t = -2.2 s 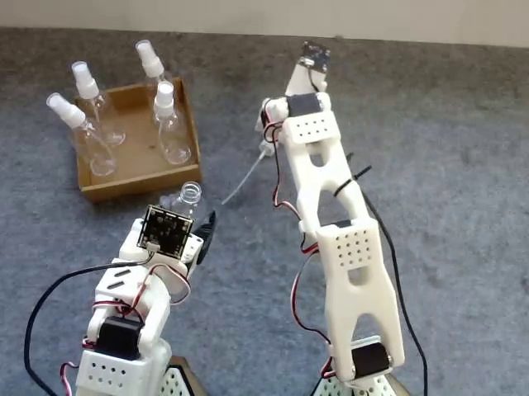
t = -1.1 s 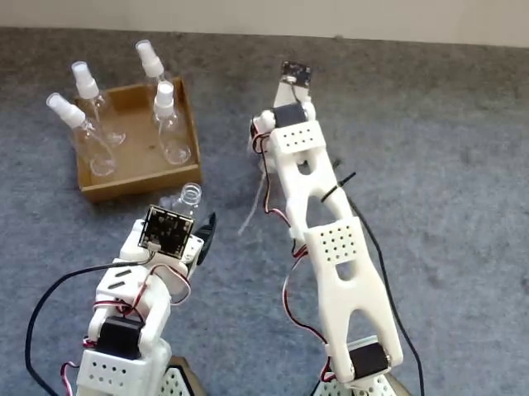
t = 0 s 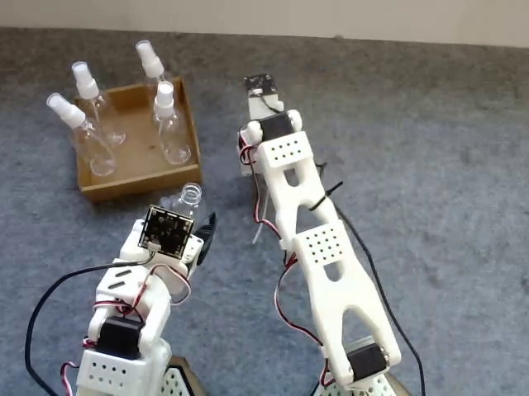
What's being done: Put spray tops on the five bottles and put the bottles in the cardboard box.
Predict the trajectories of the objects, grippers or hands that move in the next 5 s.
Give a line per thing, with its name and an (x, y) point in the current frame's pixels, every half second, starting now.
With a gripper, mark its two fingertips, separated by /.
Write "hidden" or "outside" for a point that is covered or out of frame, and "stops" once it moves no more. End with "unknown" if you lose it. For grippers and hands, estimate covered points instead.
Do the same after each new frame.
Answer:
clear plastic bottle: (182, 213) (194, 214) (206, 216) (218, 217) (270, 264) (298, 287) stops
white spray top with tube: (268, 181) (288, 159) (309, 137) (329, 116) (352, 156) (370, 197) (365, 196) (361, 180) (359, 178) (349, 174) (346, 174)
left gripper: (162, 207)/(215, 213) (175, 206)/(227, 215) (188, 205)/(240, 216) (202, 204)/(252, 218) (261, 239)/(307, 271) (289, 259)/(336, 300) stops
right gripper: (259, 160)/(278, 158) (279, 130)/(300, 129) (298, 100)/(322, 100) (318, 70)/(345, 70) (342, 106)/(377, 107) (361, 150)/(400, 151) (358, 155)/(395, 155) (356, 139)/(393, 141) (354, 139)/(393, 140) (343, 134)/(381, 134) (340, 136)/(378, 136)

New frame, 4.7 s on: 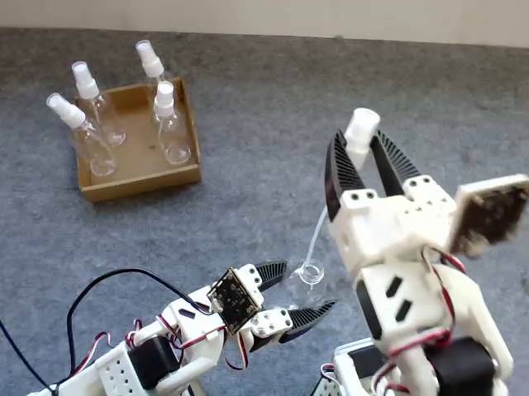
clear plastic bottle: (300, 288) (300, 288) (300, 288) (298, 285) (283, 253) (281, 252) (282, 250) (267, 230) (254, 212) (250, 207) (249, 204)
white spray top with tube: (345, 170) (347, 177) (350, 182) (341, 186) (316, 208) (298, 223) (292, 223) (270, 206) (251, 192) (244, 190) (240, 188)
left gripper: (288, 262)/(336, 300) (288, 262)/(336, 300) (288, 262)/(336, 300) (285, 260)/(333, 299) (267, 230)/(314, 273) (265, 229)/(312, 271) (264, 227)/(317, 260) (247, 211)/(308, 232) (234, 195)/(299, 211) (230, 192)/(298, 206) (227, 192)/(297, 203)
right gripper: (339, 130)/(377, 130) (341, 140)/(379, 139) (345, 146)/(384, 146) (334, 149)/(370, 148) (306, 185)/(343, 181) (284, 217)/(322, 195) (278, 251)/(310, 220) (285, 257)/(300, 241) (287, 247)/(292, 243) (270, 249)/(275, 245) (246, 258)/(251, 253)

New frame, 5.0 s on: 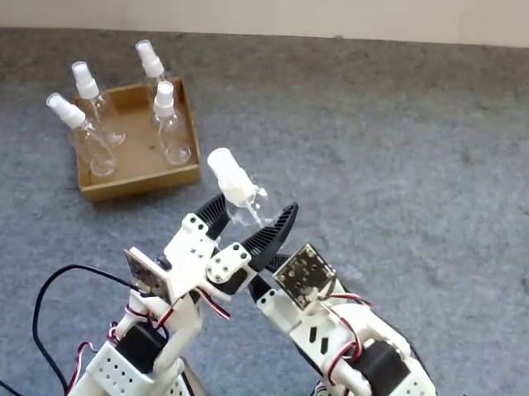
clear plastic bottle: (249, 204) (234, 196) (218, 188) (216, 188) (230, 200) (213, 195) (171, 174) (154, 159) (136, 143) (131, 140) (136, 145)
white spray top with tube: (240, 188) (224, 181) (209, 174) (207, 173) (218, 191) (194, 195) (152, 165) (136, 143) (120, 121) (117, 116) (122, 123)
left gripper: (227, 192)/(297, 203) (213, 187)/(282, 192) (199, 181)/(268, 180) (197, 181)/(267, 180) (213, 192)/(283, 194) (196, 191)/(264, 187) (151, 172)/(211, 160) (133, 153)/(186, 145) (115, 135)/(161, 130) (110, 132)/(154, 129) (113, 140)/(160, 136)
right gripper: (246, 258)/(251, 253) (259, 242)/(264, 238) (272, 226)/(277, 223) (267, 226)/(272, 223) (260, 233)/(265, 230) (279, 228)/(284, 225) (278, 231)/(282, 229) (277, 223)/(281, 221) (276, 215)/(281, 213) stops

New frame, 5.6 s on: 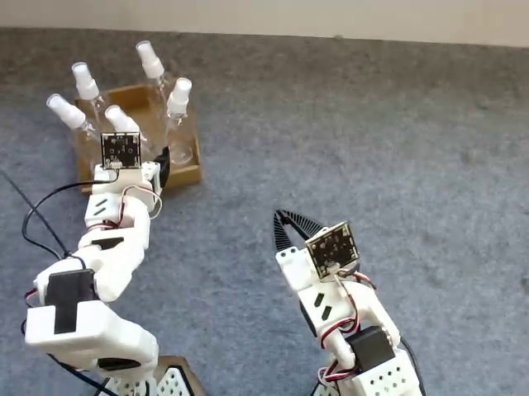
left gripper: (117, 148)/(167, 146) (116, 154)/(169, 153) (111, 162)/(169, 161) (122, 179)/(163, 179) (133, 197)/(158, 197) (144, 215)/(153, 215) (159, 238)/(166, 240) (165, 265)/(173, 266) (158, 272)/(166, 272) (151, 273)/(160, 273) (157, 274)/(165, 274)
right gripper: (275, 212)/(279, 210) (275, 212)/(279, 210) (275, 212)/(279, 210) (304, 217)/(308, 215) (333, 222)/(337, 220) (361, 227)/(365, 225) (345, 247)/(350, 245) (341, 260)/(346, 259) (341, 272)/(346, 270) (342, 278)/(347, 277) (342, 278)/(347, 276)

